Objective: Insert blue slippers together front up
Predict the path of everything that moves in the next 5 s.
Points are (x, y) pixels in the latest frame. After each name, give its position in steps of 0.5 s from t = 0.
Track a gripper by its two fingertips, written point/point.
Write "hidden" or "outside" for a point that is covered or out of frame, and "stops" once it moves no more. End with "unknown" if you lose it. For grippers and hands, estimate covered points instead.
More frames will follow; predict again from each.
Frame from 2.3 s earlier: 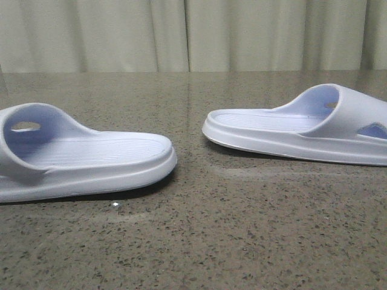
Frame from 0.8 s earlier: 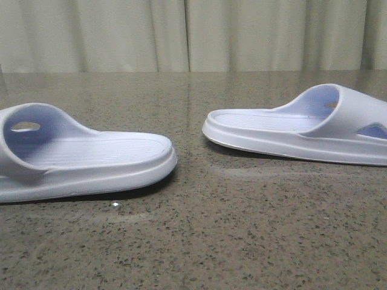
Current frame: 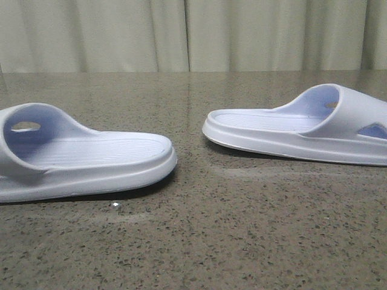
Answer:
pale blue slipper: (75, 157) (79, 157) (80, 146) (81, 118) (82, 61) (85, 33) (86, 34) stops

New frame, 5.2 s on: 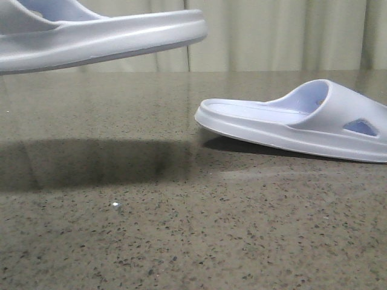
pale blue slipper: (86, 36) (86, 36) (87, 37) (94, 40) (102, 43) (107, 44) (105, 42) (100, 45) (98, 40) (96, 35) (86, 21)
pale blue slipper: (301, 123) (308, 111) hidden hidden hidden (191, 5) (184, 4) (184, 6) hidden hidden hidden

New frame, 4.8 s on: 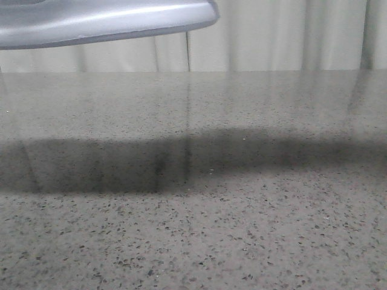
pale blue slipper: (94, 16) (74, 28) (68, 29) (64, 39) (60, 71) (55, 77) (52, 83) (55, 83) (70, 67) (115, 15) (109, 47)
pale blue slipper: hidden (130, 2) (121, 2) (115, 6) (134, 24) (140, 36) (145, 45) (148, 47) (161, 45) hidden (221, 13)
right gripper: outside outside outside outside (243, 8)/(254, 27) (235, 24)/(247, 42) (227, 36)/(240, 52) (223, 28)/(241, 47) (226, 22)/(254, 59) outside outside

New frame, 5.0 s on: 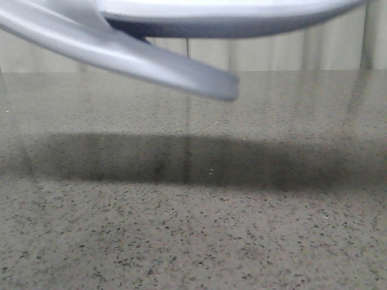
pale blue slipper: (109, 47) (106, 45) (113, 86) (120, 106) (122, 113) (121, 126) (131, 138) stops
pale blue slipper: (221, 13) (203, 11) (225, 51) (238, 71) (240, 84) (244, 105) (226, 103) stops
left gripper: outside outside (11, 47)/(2, 68) (22, 49)/(14, 69) (33, 55)/(21, 83) (38, 62)/(19, 105) (8, 73)/(0, 115) outside outside outside outside

